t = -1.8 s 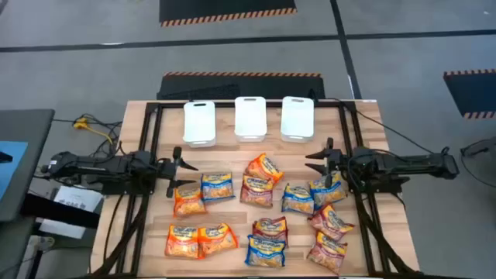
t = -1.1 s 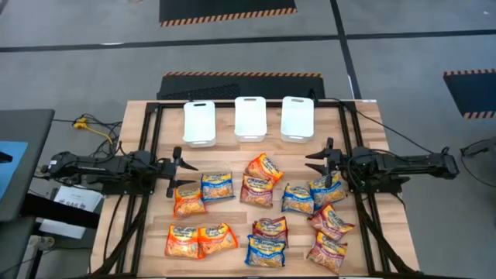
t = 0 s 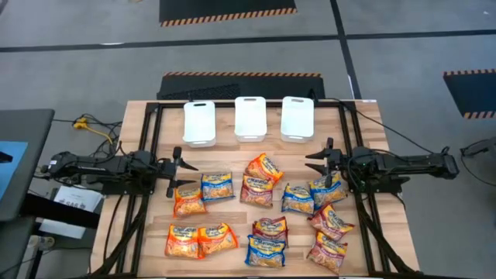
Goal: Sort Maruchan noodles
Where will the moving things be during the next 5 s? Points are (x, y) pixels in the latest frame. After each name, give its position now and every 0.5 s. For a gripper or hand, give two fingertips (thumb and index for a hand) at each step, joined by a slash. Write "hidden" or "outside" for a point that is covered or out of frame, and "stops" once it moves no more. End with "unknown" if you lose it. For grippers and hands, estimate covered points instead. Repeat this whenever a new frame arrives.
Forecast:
robot's left gripper: (198, 171)/(197, 181) (198, 171)/(197, 181) (198, 171)/(197, 181) (198, 171)/(197, 181) (198, 172)/(198, 176) (198, 169)/(198, 173) (198, 168)/(198, 171) (197, 162)/(197, 163) (187, 140)/(185, 143) (173, 113)/(174, 124) (192, 114)/(195, 121)
robot's right gripper: (305, 164)/(305, 157) (305, 164)/(305, 157) (305, 164)/(305, 157) (305, 164)/(305, 157) (305, 164)/(305, 157) (305, 165)/(305, 157) (305, 163)/(305, 156) (305, 159)/(305, 157) (319, 137)/(316, 135) (333, 117)/(331, 112) (314, 114)/(314, 108)

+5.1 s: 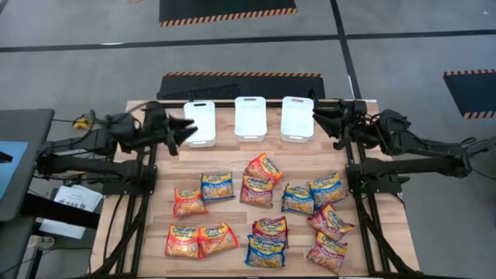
blue noodle packet: (217, 187) (217, 187) (217, 187) (217, 187) (217, 187) (217, 187) (218, 187) (219, 188) (220, 188) (219, 177) (218, 162)
robot's left gripper: (195, 123)/(198, 129) (205, 152)/(210, 154) (205, 167)/(212, 169) (204, 177)/(212, 179) (204, 176)/(212, 179) (201, 175)/(209, 177) (203, 177)/(210, 179) (205, 181)/(212, 183) (211, 183)/(212, 183) (215, 178)/(215, 178) (215, 161)/(215, 161)
robot's right gripper: (313, 115)/(313, 109) (305, 119)/(305, 113) (304, 121)/(304, 116) (303, 124)/(303, 119) (302, 126)/(302, 121) stops

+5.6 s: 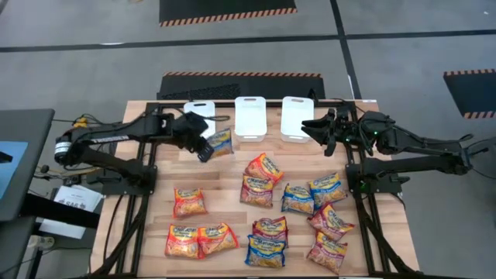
blue noodle packet: (216, 144) (201, 115) (195, 107) (197, 108) (200, 109) (200, 109) (201, 113) stops
robot's left gripper: (208, 142)/(208, 142) (190, 112)/(190, 112) (186, 102)/(186, 102) (191, 103)/(191, 103) (195, 103)/(195, 103) (197, 101)/(197, 101) (196, 102)/(198, 103) (209, 115)/(211, 116) (211, 123)/(211, 125) (209, 134)/(209, 136) (209, 138)/(208, 140)
robot's right gripper: (301, 128)/(302, 122) (301, 128)/(302, 122) (301, 128)/(302, 122) (301, 128)/(302, 122) (301, 128)/(302, 122) (301, 128)/(302, 122) (301, 128)/(302, 122) (302, 122)/(303, 115) (287, 119)/(290, 111) (268, 152)/(271, 145) (259, 169)/(263, 162)

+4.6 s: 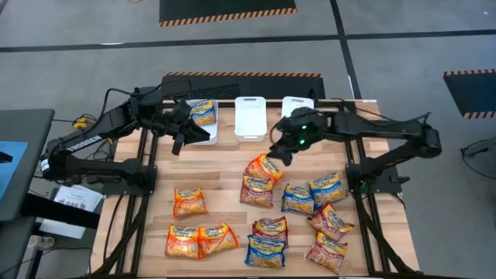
maroon noodle packet: (257, 191) (257, 192) (256, 193) (256, 194) (256, 194) (255, 191) (249, 169) (246, 119) (249, 84) (250, 94) (249, 98)
human hand: outside outside outside outside outside outside outside outside (295, 264)/(291, 250) (291, 263)/(285, 249) (286, 267)/(281, 253)
robot's left gripper: (210, 135)/(209, 137) (208, 139)/(208, 141) (207, 139)/(207, 142) (207, 138)/(207, 140) (207, 138)/(207, 140) (207, 138)/(207, 140) (207, 136)/(207, 138) (207, 131)/(207, 133) (205, 122)/(206, 125) stops
robot's right gripper: (265, 157)/(268, 150) (259, 173)/(264, 166) (259, 185)/(263, 177) (261, 193)/(265, 185) (263, 193)/(265, 189) (262, 190)/(262, 190) (255, 167)/(255, 167) (256, 113)/(256, 113) (257, 75)/(257, 75) (258, 92)/(258, 92) (257, 95)/(257, 95)

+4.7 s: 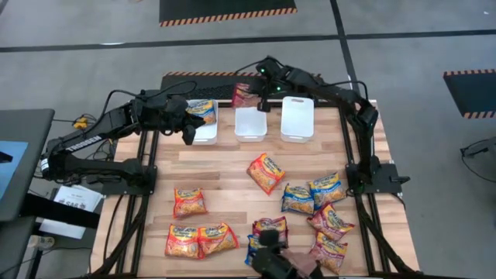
maroon noodle packet: (247, 95) (250, 100) (252, 101) (254, 101) (255, 104) stops
human hand: (288, 267)/(281, 253) (284, 267)/(280, 254) (285, 270)/(282, 255) (286, 273)/(284, 257) (288, 274)/(285, 256) (294, 275)/(291, 254) (308, 277)/(307, 258) (323, 277)/(325, 263) outside outside outside
robot's left gripper: (203, 119)/(205, 121) (203, 120)/(205, 122) (202, 122)/(203, 124) (202, 122)/(203, 124) (202, 122)/(203, 124) (201, 123)/(203, 125) (200, 124)/(202, 126) (201, 125)/(206, 129) (190, 155)/(193, 161) (180, 176)/(183, 182) (196, 195)/(197, 201)
robot's right gripper: (254, 93)/(254, 92) (257, 97)/(257, 97) (259, 97)/(259, 95) (264, 100)/(264, 99) (264, 100)/(264, 97) (265, 97)/(266, 90) (270, 79)/(273, 72) (286, 62)/(291, 55) (293, 67)/(300, 60) (284, 91)/(290, 84) (275, 107)/(281, 99)

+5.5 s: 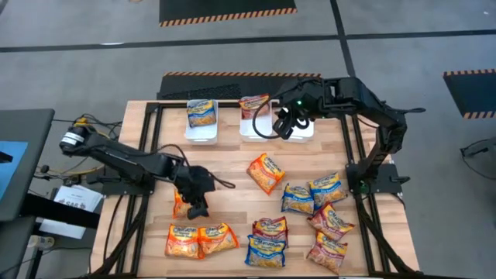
orange noodle packet: (217, 239) (218, 239) (218, 241) (219, 242) (220, 236) (222, 226) (224, 202) (225, 186) (226, 177) (228, 170) (229, 167)
robot's left gripper: (208, 209)/(209, 216) (213, 224)/(214, 232) (215, 233)/(216, 241) (215, 234)/(216, 239) (217, 235)/(217, 235) (219, 226)/(219, 226) (219, 197)/(219, 197) (218, 181)/(218, 181) (218, 174)/(218, 174) (222, 166)/(222, 166) (224, 158)/(224, 158)
robot's right gripper: (276, 114)/(282, 105) (276, 121)/(281, 112) (275, 125)/(280, 116) (275, 124)/(280, 115) (274, 124)/(280, 115) (273, 124)/(279, 115) (264, 134)/(270, 122) (243, 152)/(247, 141) (233, 157)/(236, 148) stops

